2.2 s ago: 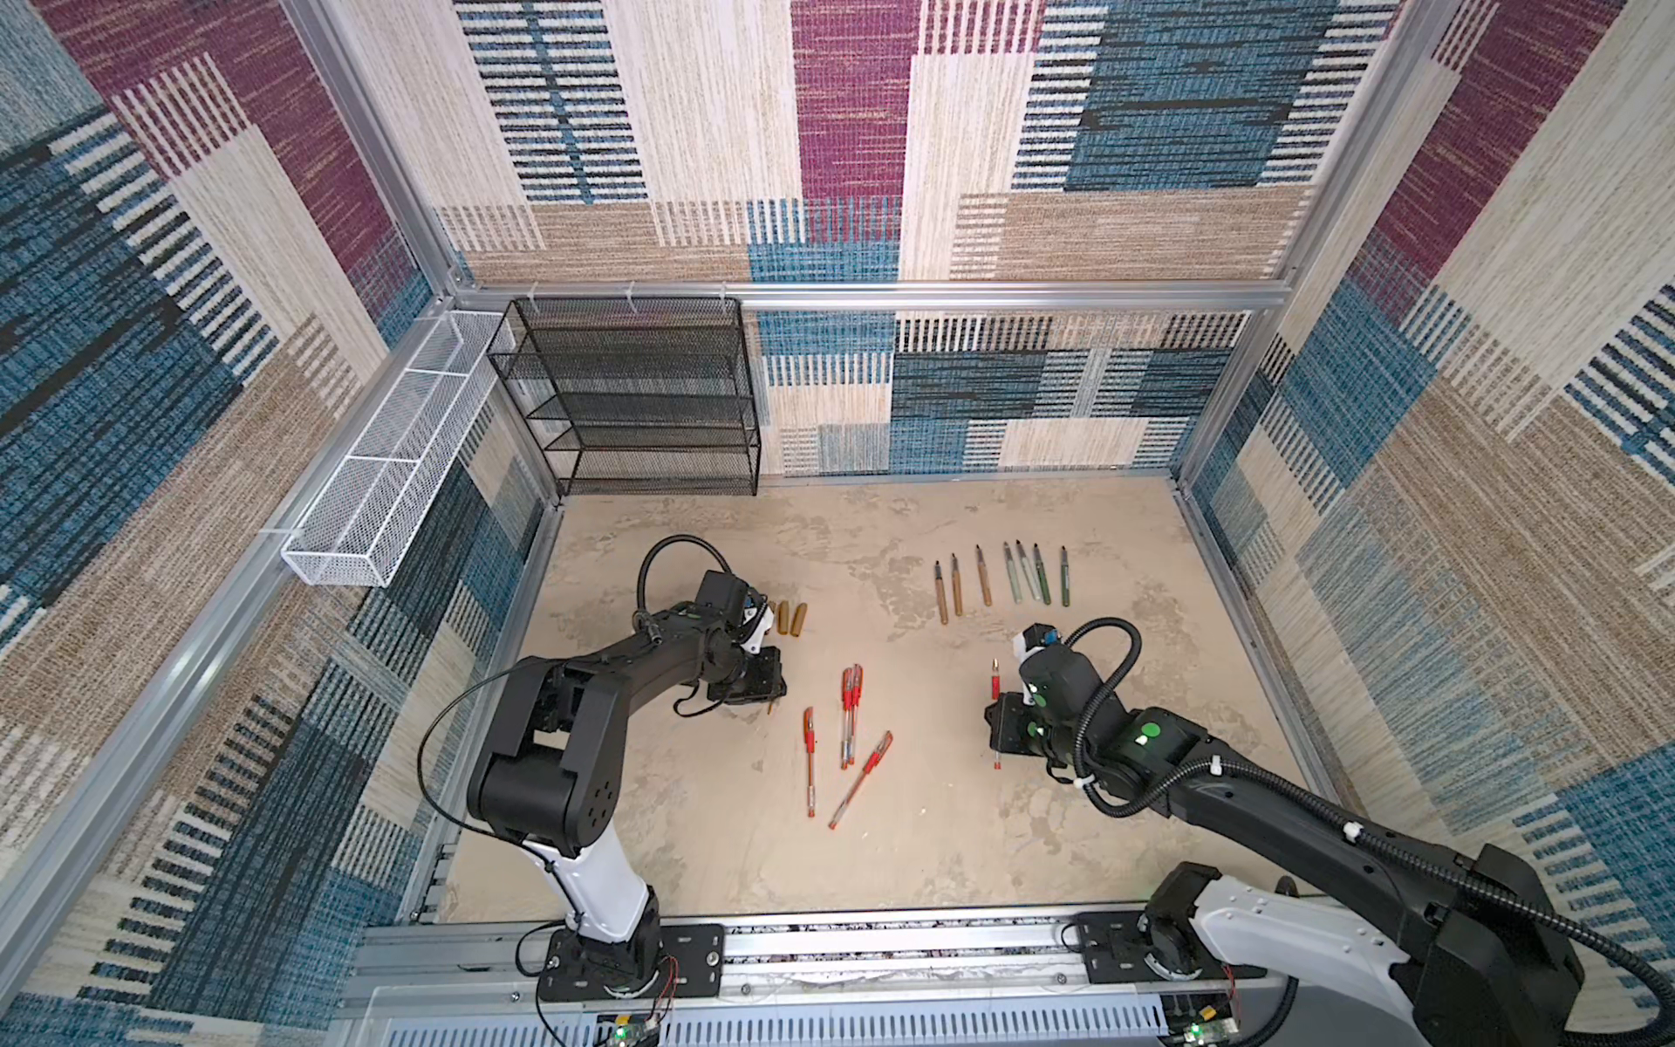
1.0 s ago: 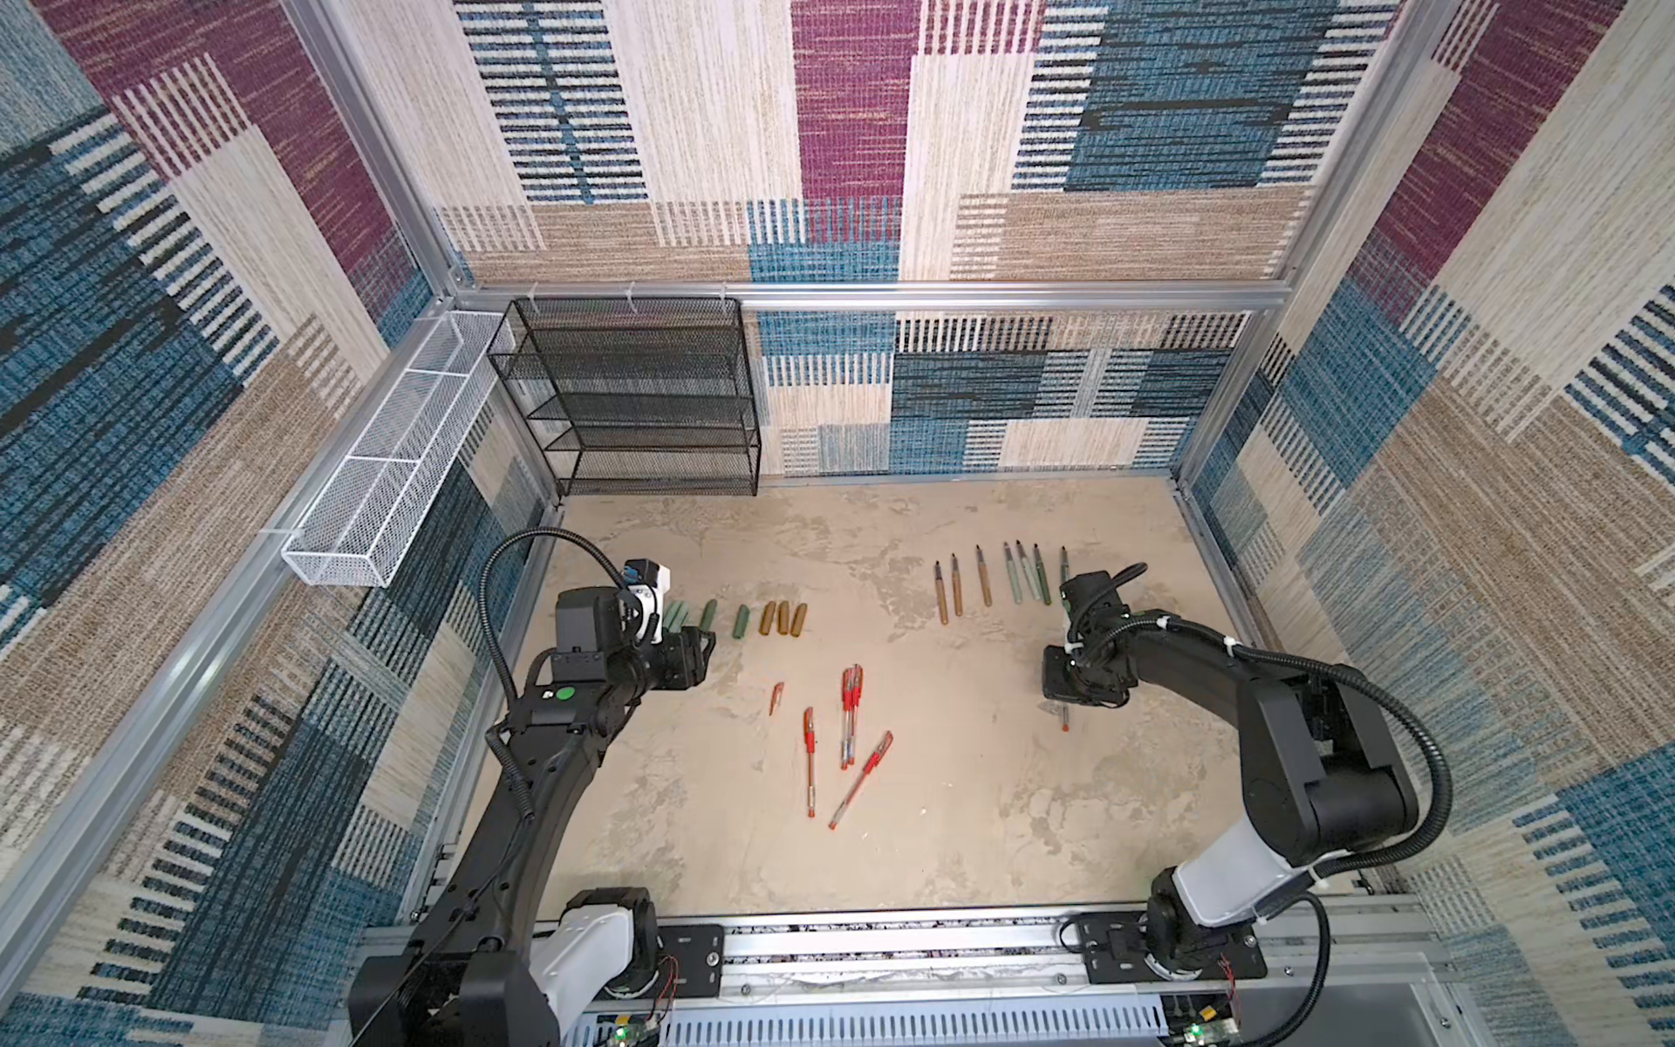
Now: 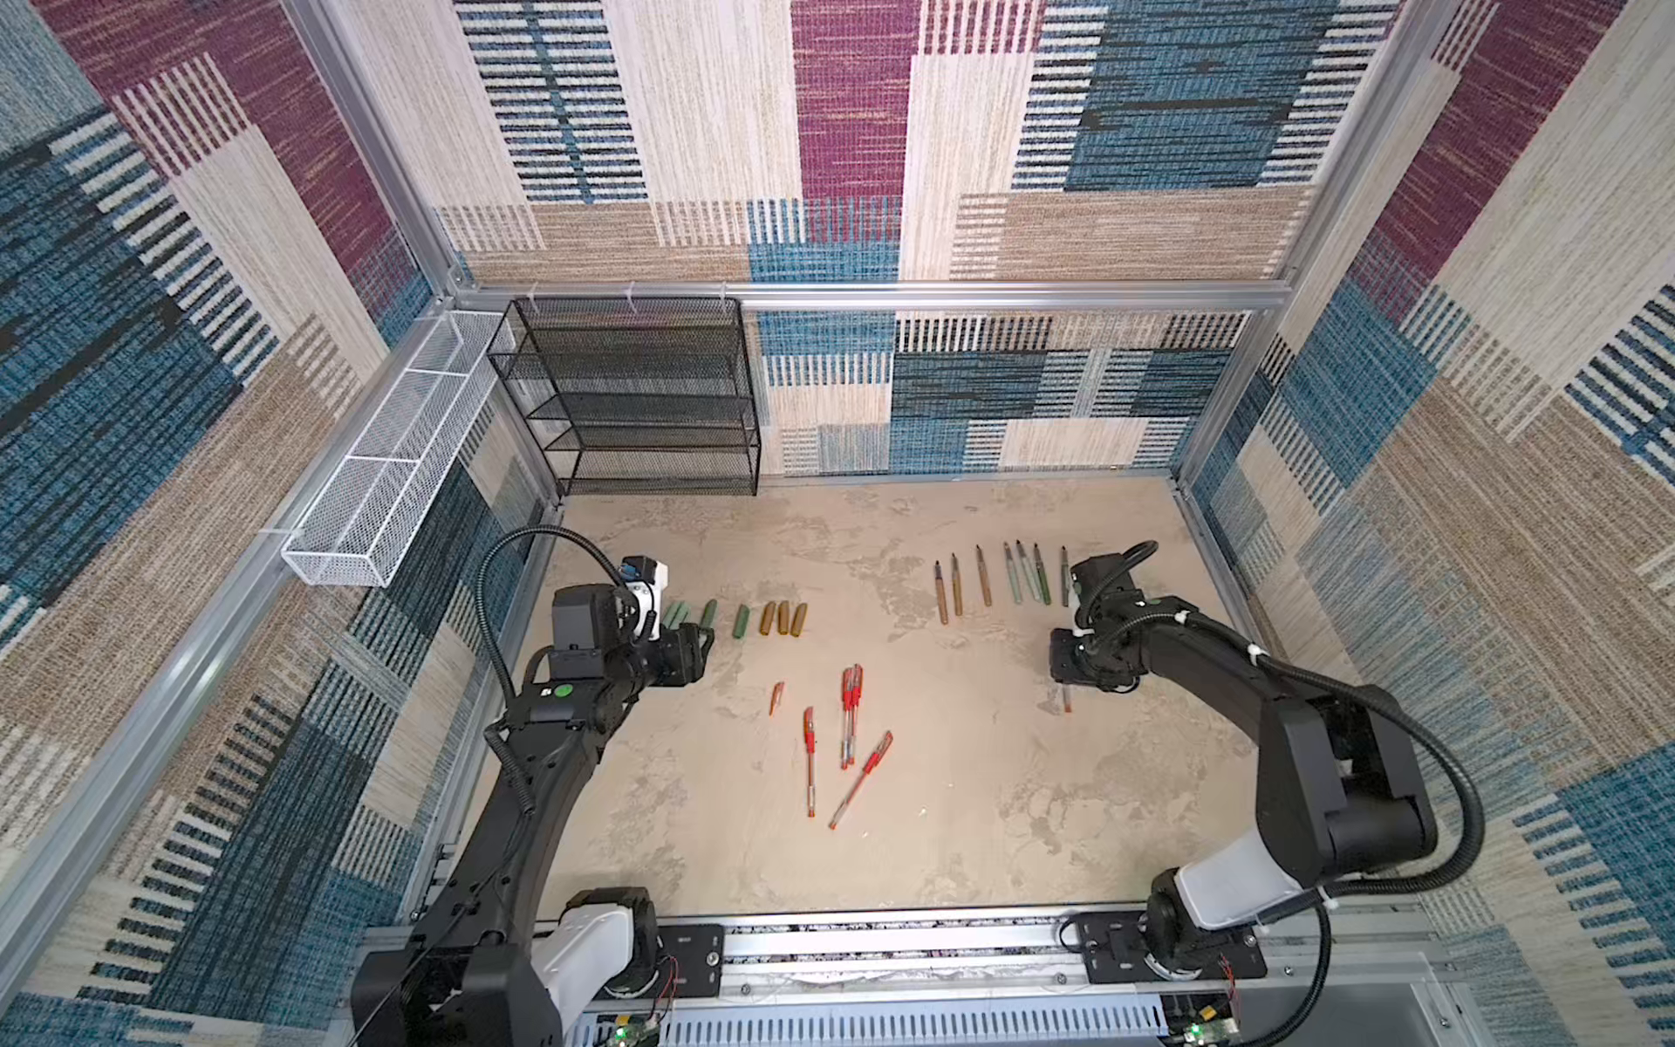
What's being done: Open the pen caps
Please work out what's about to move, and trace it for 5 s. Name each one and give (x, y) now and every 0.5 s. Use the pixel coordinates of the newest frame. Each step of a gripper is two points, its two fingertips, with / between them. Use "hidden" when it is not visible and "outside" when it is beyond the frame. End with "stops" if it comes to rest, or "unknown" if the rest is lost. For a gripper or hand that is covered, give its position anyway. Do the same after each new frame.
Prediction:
red pen: (861, 780) (861, 780) (861, 780) (863, 782) (874, 791) (898, 793) (872, 734) (829, 712) (815, 711) (810, 714) (819, 736)
red pen cap: (885, 743) (885, 743) (885, 743) hidden hidden hidden (848, 673) (808, 666) (794, 667) (789, 666) (767, 647)
robot's left gripper: (670, 634)/(711, 634) (670, 634)/(711, 634) (669, 634)/(710, 633) (669, 634)/(711, 634) (670, 635)/(711, 635) (674, 633)/(715, 633) (713, 623)/(744, 626) (772, 637)/(790, 642) (797, 652)/(800, 652) (794, 649)/(796, 649) (766, 632)/(769, 632)
robot's right gripper: (1056, 669)/(1080, 672) (995, 688)/(1021, 692) (897, 737)/(933, 732) (859, 775)/(899, 762) (871, 783)/(899, 773) (894, 782)/(898, 780) (866, 721)/(872, 720) (812, 694)/(817, 691) (798, 695)/(803, 692) (796, 712)/(806, 707) (816, 741)/(821, 738)

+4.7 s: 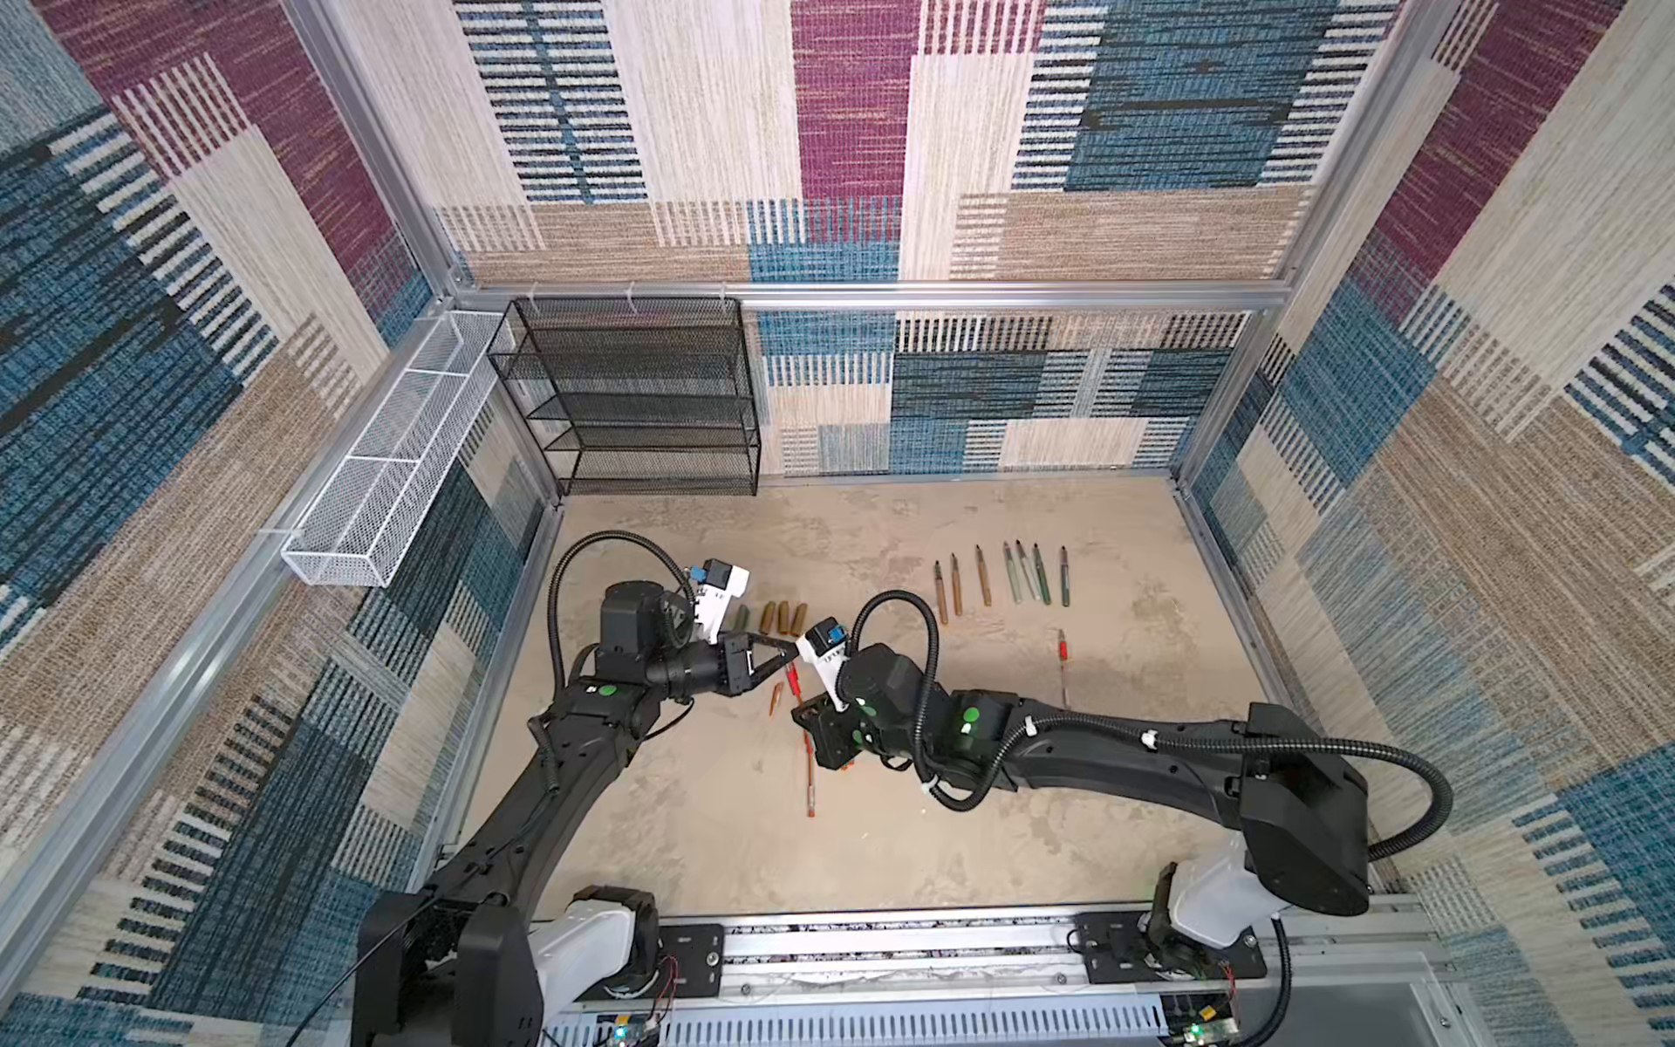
red pen: (809, 715) (837, 736) (891, 730) (940, 718) (960, 718) (968, 715) (987, 691) (1013, 678) (1035, 668) stops
red pen cap: (788, 665) (757, 646) (739, 657) (745, 691) stops
robot's left gripper: (792, 648)/(794, 649) (753, 617)/(756, 617) (728, 639)/(733, 638) (749, 677)/(754, 677) (758, 683)/(763, 683) (747, 685)/(766, 684) (733, 663)/(760, 666) (675, 642)/(713, 645) (663, 640)/(710, 642) stops
robot's right gripper: (798, 713)/(800, 712) (845, 764)/(850, 761) (884, 735)/(890, 733) (931, 727)/(936, 726) (953, 729)/(959, 729) (957, 722)/(963, 722) (979, 693)/(985, 693) (1008, 682)/(1014, 683) (1035, 665)/(1040, 666) (1033, 675)/(1040, 676) (1027, 645)/(1046, 648)

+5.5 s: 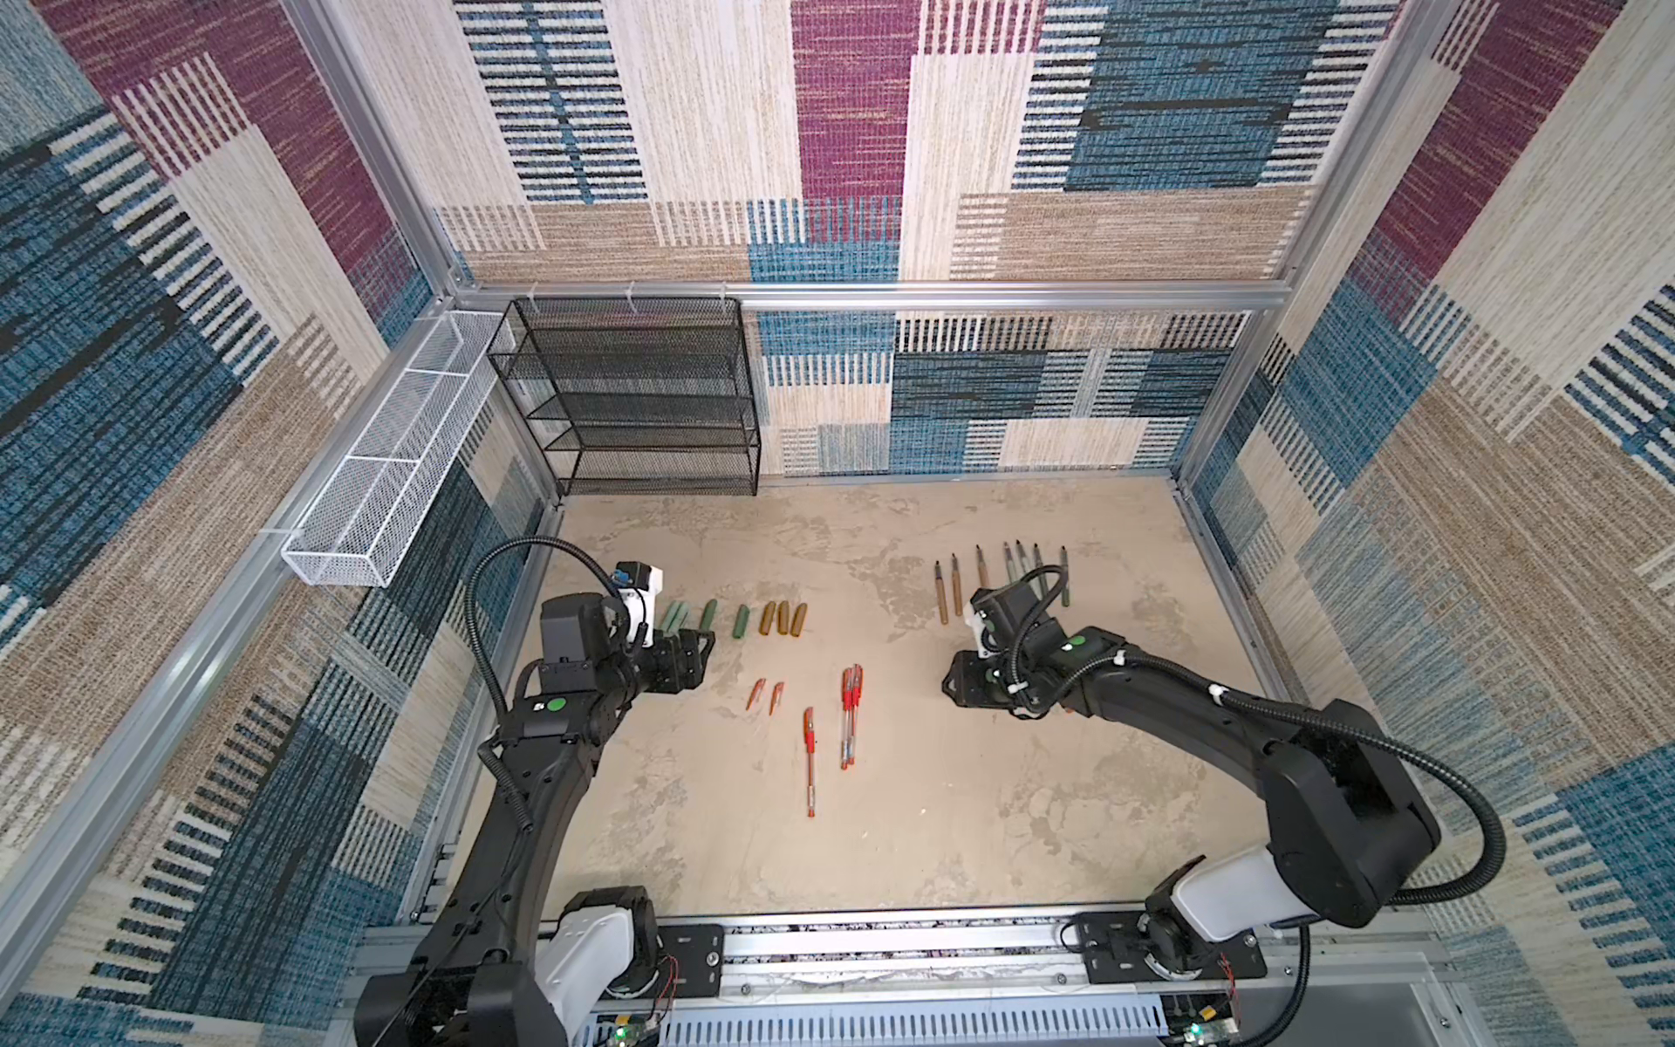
red pen: (853, 715) (853, 715) (853, 715) (864, 717) (889, 715) (855, 682) (775, 687) (757, 693) (761, 703) (767, 715) (817, 733)
red pen cap: (856, 678) (856, 678) (856, 678) (856, 678) hidden (842, 640) (758, 645) (737, 649) (739, 657) (743, 667) (722, 644)
robot's left gripper: (663, 635)/(713, 637) (664, 632)/(714, 635) (665, 631)/(716, 635) (666, 631)/(717, 635) (677, 631)/(725, 634) (717, 631)/(751, 634) (740, 637)/(765, 636) (746, 633)/(750, 633) (742, 632)/(746, 632) (745, 652)/(749, 650) (722, 624)/(727, 623)
robot's right gripper: (944, 687)/(966, 688) (859, 700)/(882, 698) (850, 717)/(866, 714) (861, 720)/(872, 718) (894, 723)/(899, 722) (846, 675)/(850, 674) (769, 680)/(774, 677) (753, 692)/(758, 689) (742, 697)/(747, 693) (757, 726)/(762, 722) (810, 742)/(815, 738)

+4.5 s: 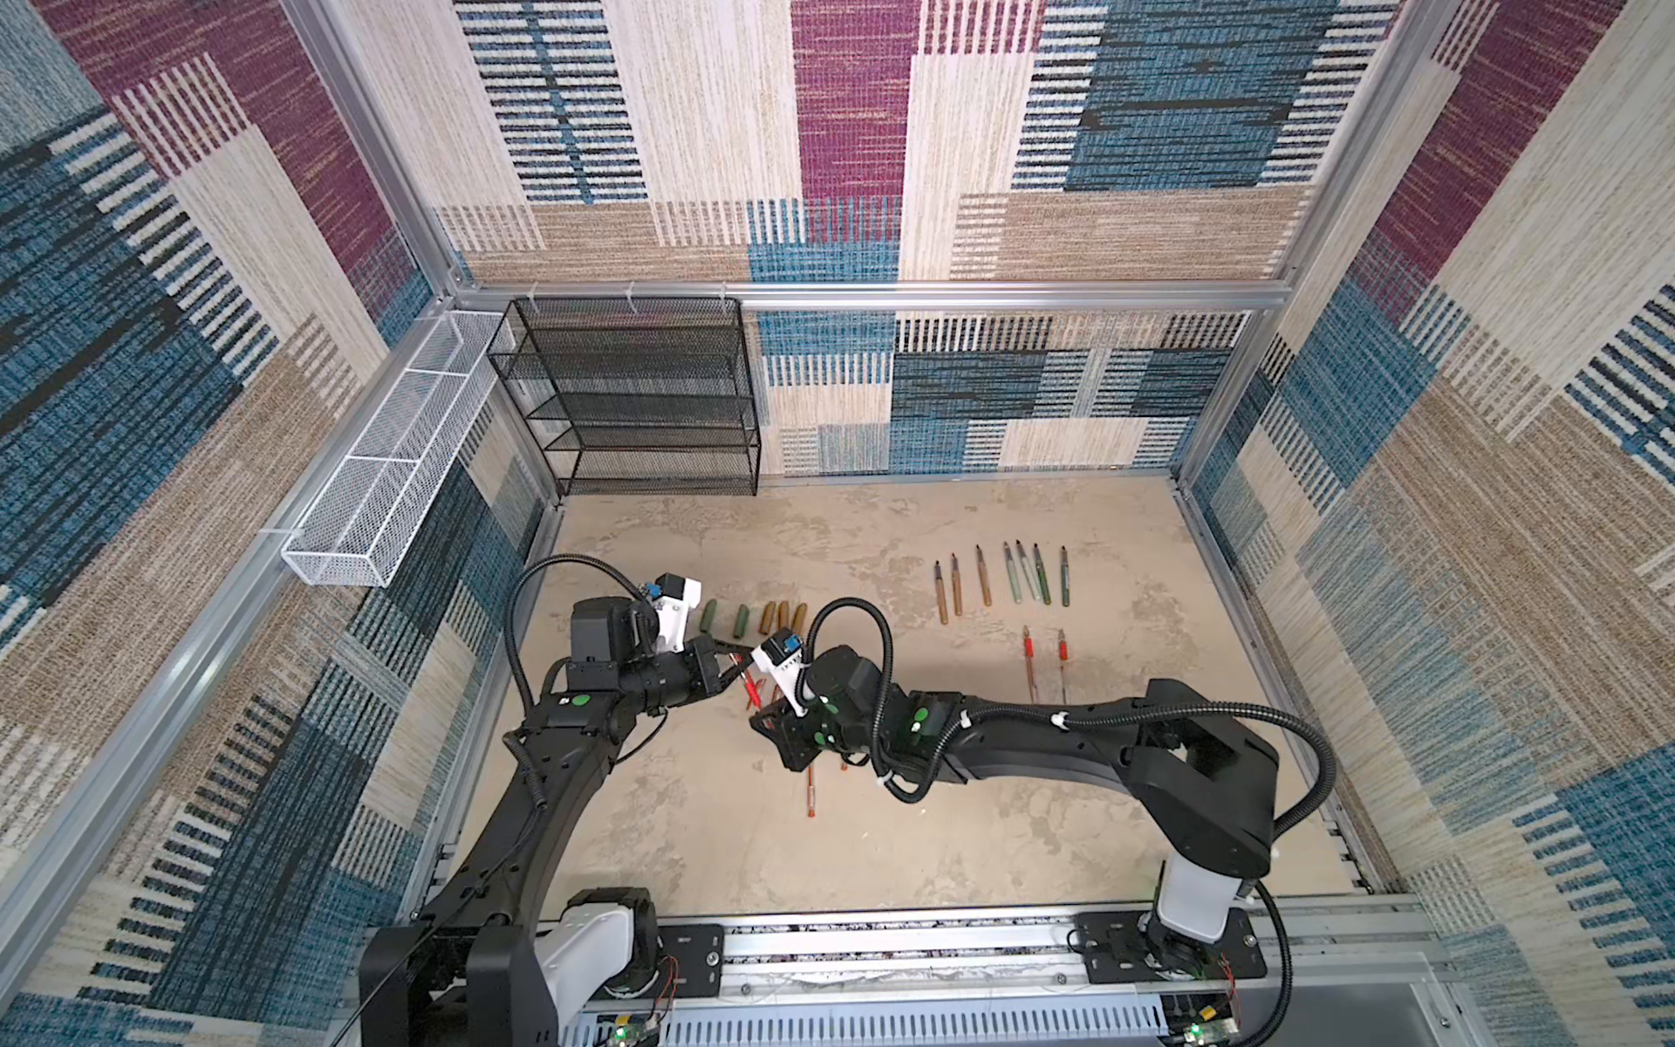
red pen: (767, 715) (817, 733) (892, 696) (926, 691) (960, 685) (987, 680) stops
red pen cap: (743, 667) (722, 644) (717, 688) (719, 695) stops
robot's left gripper: (745, 652)/(749, 651) (722, 624)/(727, 623) (722, 666)/(726, 666) (721, 687)/(726, 687) (710, 689)/(728, 689) (689, 662)/(721, 664) (675, 650)/(713, 650) stops
robot's right gripper: (757, 726)/(762, 722) (810, 742)/(815, 738) (879, 702)/(885, 700) (944, 708)/(950, 707) (964, 701)/(970, 701) (982, 677)/(988, 677) (986, 677)/(991, 678) (984, 671)/(990, 671) (981, 657)/(999, 658) (947, 666)/(970, 668) (868, 702)/(891, 699)

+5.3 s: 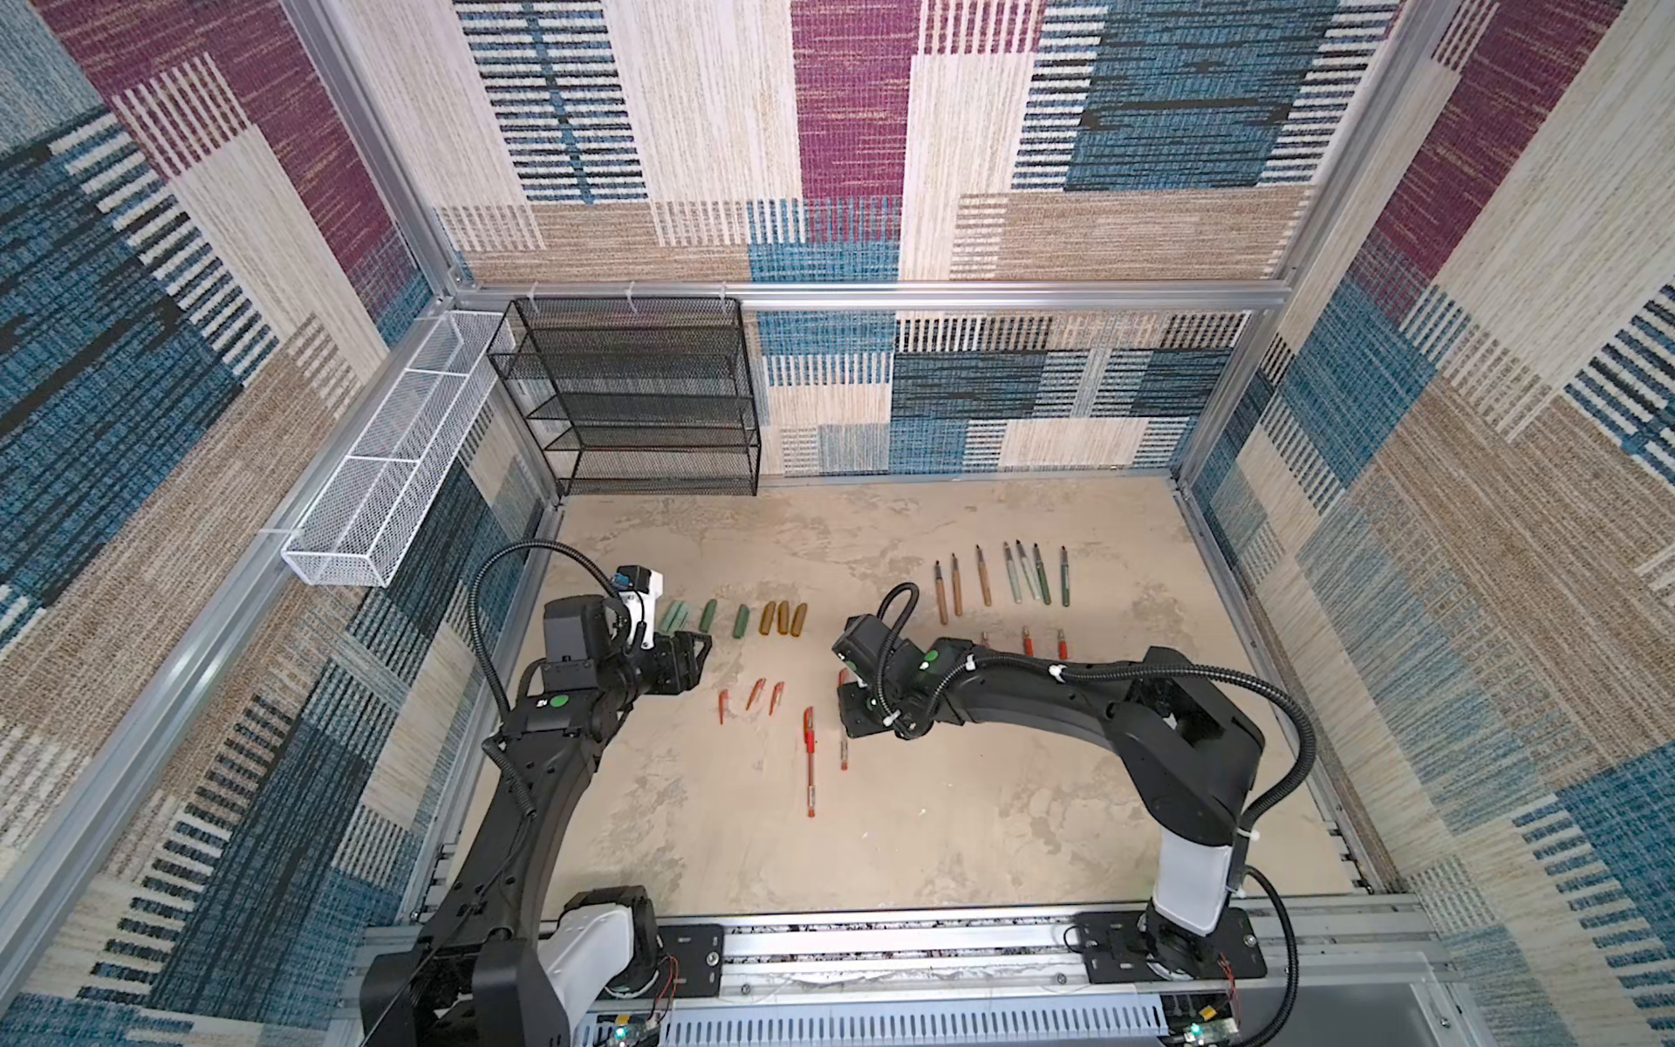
red pen: (843, 717) (853, 717) (869, 722) (832, 683) (788, 695) (778, 699) (768, 697) (769, 704) (805, 736) (864, 726) (918, 702)
red pen cap: (843, 683) (840, 683) (853, 683) (814, 639) (767, 651) (754, 657) (748, 653) (746, 658) (732, 640) (700, 657) (691, 694)
robot's left gripper: (669, 642)/(709, 641) (669, 641)/(709, 640) (678, 640)/(718, 640) (725, 627)/(751, 626) (754, 646)/(771, 642) (755, 639)/(760, 637) (752, 633)/(755, 632) (749, 639)/(752, 637) (733, 616)/(736, 615) (704, 627)/(709, 626) (694, 679)/(699, 679)
robot's right gripper: (842, 717)/(865, 712) (843, 726)/(861, 722) (868, 726)/(872, 725) (833, 689)/(837, 688) (780, 687)/(784, 685) (773, 699)/(777, 697) (754, 698)/(767, 691) (762, 702)/(766, 700) (810, 754)/(814, 752) (856, 727)/(860, 726) (914, 703)/(918, 703)

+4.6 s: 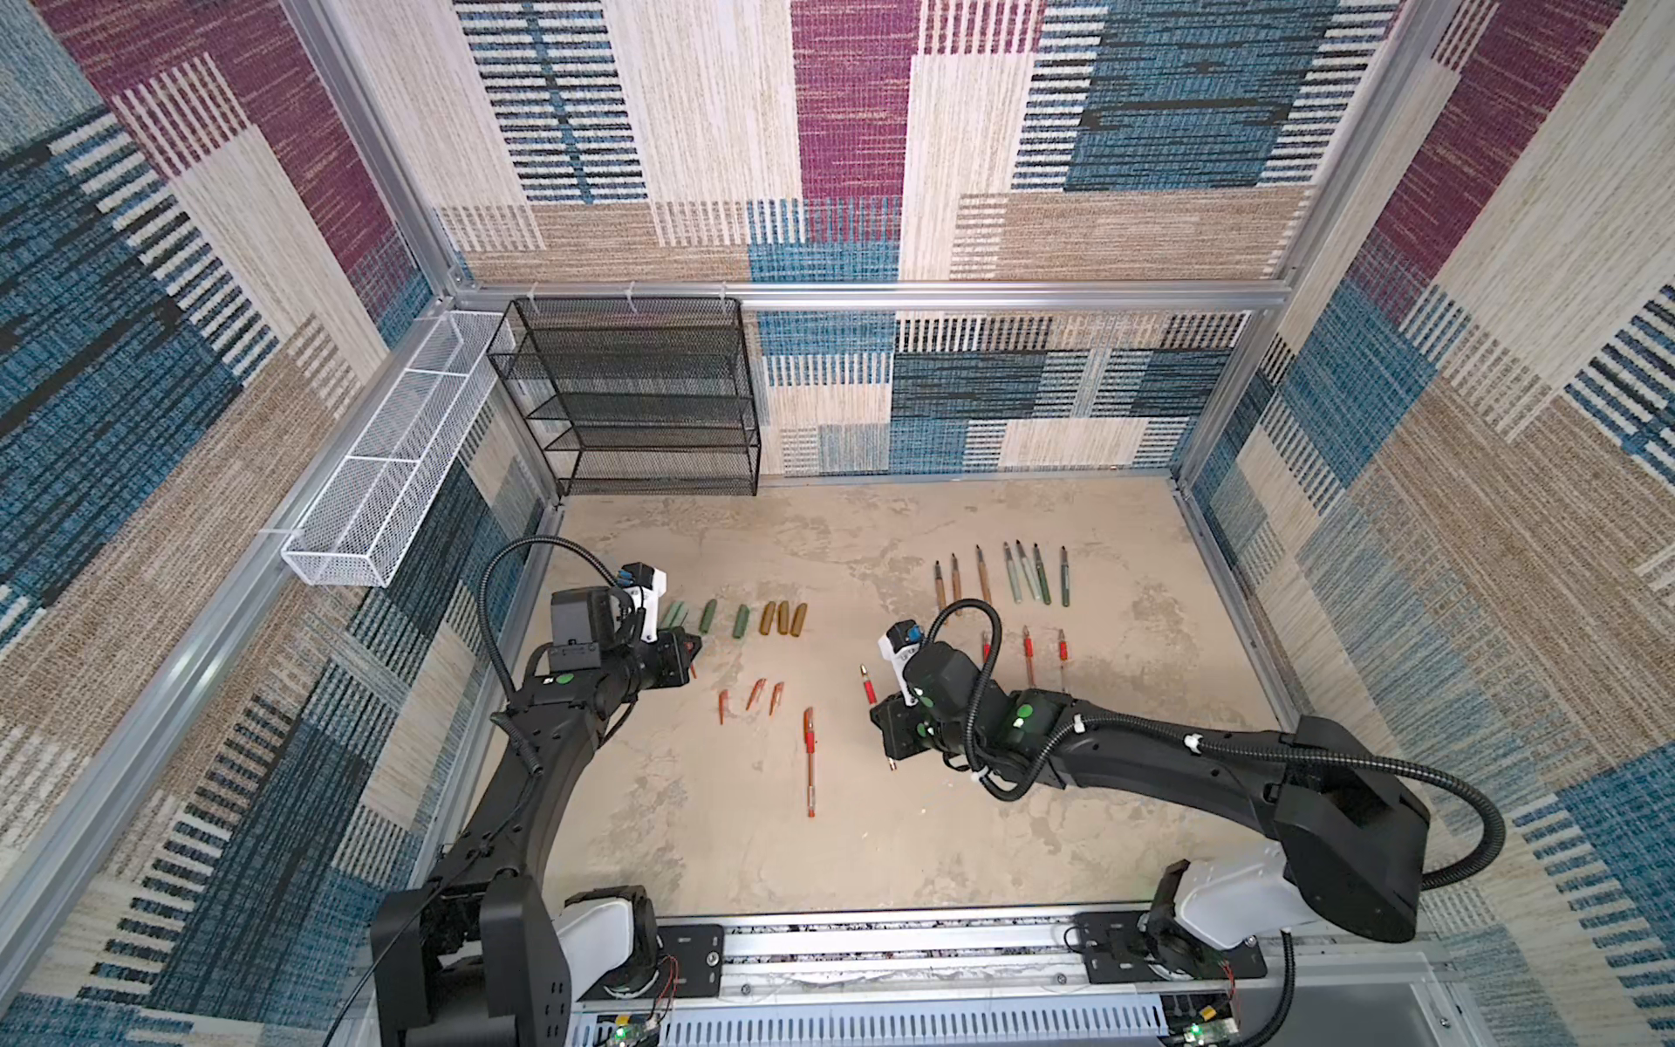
red pen: (879, 717) (932, 696) (944, 684) (949, 677) (958, 681) stops
red pen: (809, 762) (809, 762) (809, 762) (809, 762) (809, 762) (809, 762) (809, 762) (809, 762) (811, 762) (830, 749) (856, 720)
red pen cap: (691, 667) (691, 704) stops
robot's left gripper: (694, 643)/(699, 642) (695, 685)/(700, 684) (698, 696)/(703, 695) (689, 691)/(709, 689) (679, 660)/(704, 659) (679, 650)/(706, 650) (676, 648)/(703, 649) (672, 648)/(704, 648) (657, 649)/(717, 648) (655, 630)/(716, 632) (666, 587)/(724, 592)
robot's right gripper: (872, 716)/(877, 715) (927, 696)/(932, 696) (942, 678)/(946, 678) (944, 670)/(949, 671) (954, 676)/(960, 677) (953, 667)/(970, 669) (898, 674)/(923, 673) (815, 746)/(841, 737) (804, 772)/(829, 761) (839, 754)/(844, 752) (854, 725)/(859, 723)

